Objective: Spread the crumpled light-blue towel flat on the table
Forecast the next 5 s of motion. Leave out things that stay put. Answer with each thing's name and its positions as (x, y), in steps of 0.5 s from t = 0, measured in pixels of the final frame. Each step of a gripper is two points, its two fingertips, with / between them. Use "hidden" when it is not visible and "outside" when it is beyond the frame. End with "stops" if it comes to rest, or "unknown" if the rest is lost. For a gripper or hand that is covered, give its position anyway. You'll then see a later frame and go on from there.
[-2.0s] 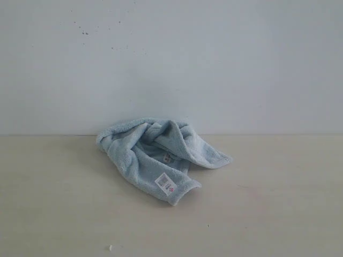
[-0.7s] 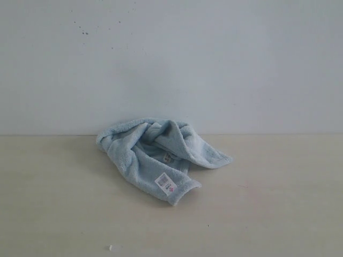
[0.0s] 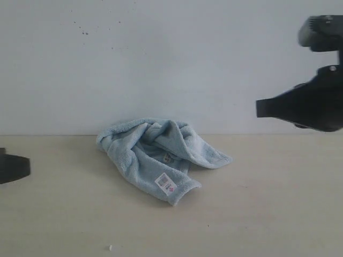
light-blue towel: (159, 155) (159, 155) (159, 155) (159, 155) (159, 155) (159, 155) (159, 155) (159, 155) (159, 155) (160, 154) (173, 150)
robot's left gripper: (25, 167)/(27, 166) (86, 148)/(109, 141) (119, 148)/(140, 143) (124, 158)/(145, 153) (124, 158)/(145, 153) (130, 150)/(146, 146) (128, 135)/(145, 131) (126, 134)/(144, 131) (126, 134)/(144, 131) (131, 131)/(148, 127) (101, 124)/(120, 122)
robot's right gripper: (277, 109)/(277, 109) (234, 118)/(251, 118) (221, 141)/(244, 142) (215, 152)/(236, 154) (212, 160)/(230, 161) (221, 152)/(221, 152) (214, 125)/(230, 124) (193, 148)/(212, 144) (198, 157)/(215, 151) (209, 143)/(211, 142) (226, 83)/(228, 82)

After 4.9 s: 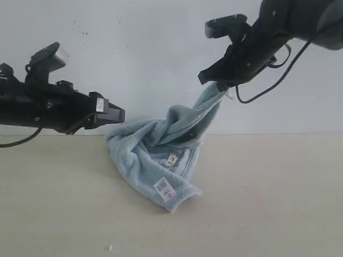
light-blue towel: (164, 149) (208, 156) (253, 172) (256, 173) (256, 173) (256, 173) (256, 172) (226, 181) (191, 178) (171, 175) (171, 195)
robot's left gripper: (107, 119)/(125, 116) (93, 165)/(112, 165) (130, 216)/(155, 225) (141, 224)/(165, 233) (155, 217)/(180, 236) (153, 224)/(177, 247) (148, 228)/(157, 237) (105, 162)/(108, 164) outside/(4, 135) outside outside
robot's right gripper: (221, 85)/(222, 85) (271, 91)/(273, 90) outside outside outside outside outside outside outside outside outside

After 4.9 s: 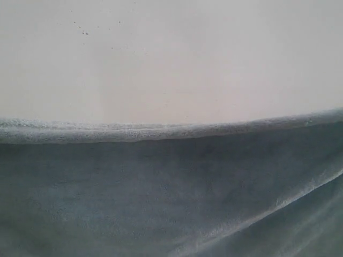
light-blue towel: (171, 195) (171, 195) (171, 219) (171, 238) (172, 228) (173, 216) (176, 214) (178, 211) stops
robot's left gripper: outside outside outside outside outside (51, 122)/(53, 123) (14, 114)/(43, 127) outside/(5, 177) (8, 193)/(22, 201) (39, 213)/(41, 214) (29, 192)/(31, 193)
robot's right gripper: outside outside outside outside outside (300, 129)/(303, 128) (288, 104)/(313, 98) (325, 139)/(325, 139) (330, 184)/(331, 184) (303, 160)/(303, 160) (302, 160)/(303, 160)

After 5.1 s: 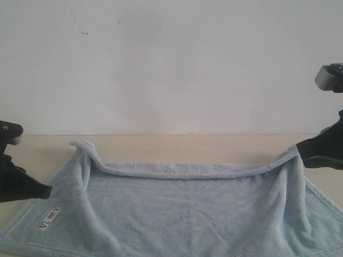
light-blue towel: (180, 210) (180, 210) (180, 210) (180, 210) (180, 210) (180, 210) (180, 210) (180, 210) (178, 211) (169, 215) (168, 217)
robot's left gripper: (27, 183)/(30, 184) (71, 144)/(72, 146) (24, 123)/(25, 125) (41, 64)/(43, 63) (47, 170)/(48, 172) (11, 124)/(13, 125) (39, 216)/(41, 217) (31, 229)/(33, 230) (26, 249)/(28, 250) outside outside
robot's right gripper: (302, 161)/(302, 161) (300, 162)/(300, 162) (298, 162)/(298, 162) (296, 159)/(296, 159) (296, 156)/(296, 156) (297, 145)/(297, 145) (297, 143)/(297, 143) (293, 150)/(293, 150) (293, 150)/(293, 150) (292, 158)/(292, 158) (323, 196)/(323, 196)

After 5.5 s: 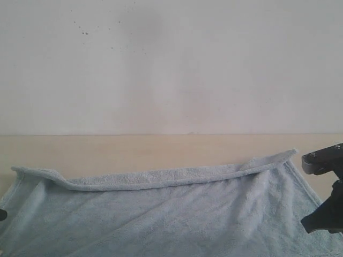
light-blue towel: (166, 218) (166, 218) (168, 219) (172, 223) (174, 225) (174, 225) (174, 225) (174, 225) (171, 228) stops
robot's left gripper: outside outside outside outside outside outside outside outside outside (4, 197)/(6, 198) (21, 188)/(23, 189)
robot's right gripper: (326, 229)/(326, 229) (338, 240)/(338, 240) (337, 249)/(338, 249) outside outside outside outside outside outside (333, 182)/outside (311, 172)/(334, 174)

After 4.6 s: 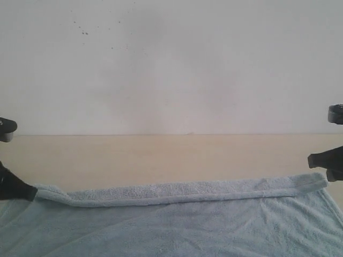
robot's left gripper: (10, 192)/(12, 192) (22, 188)/(24, 188) (27, 184)/(29, 184) (29, 181)/(31, 182) (29, 181)/(31, 182) (29, 181)/(31, 182) (31, 179)/(33, 180) (31, 179)/(33, 179) (32, 178)/(34, 179) stops
robot's right gripper: (326, 178)/outside (309, 177)/(331, 179) (317, 180)/(340, 184) (310, 178)/(331, 183) (308, 188)/(329, 193) (310, 180)/(331, 182) (314, 184)/(336, 186) (308, 184)/(320, 186) (314, 169)/(314, 169) (291, 125)/(291, 125) (281, 165)/(282, 165)

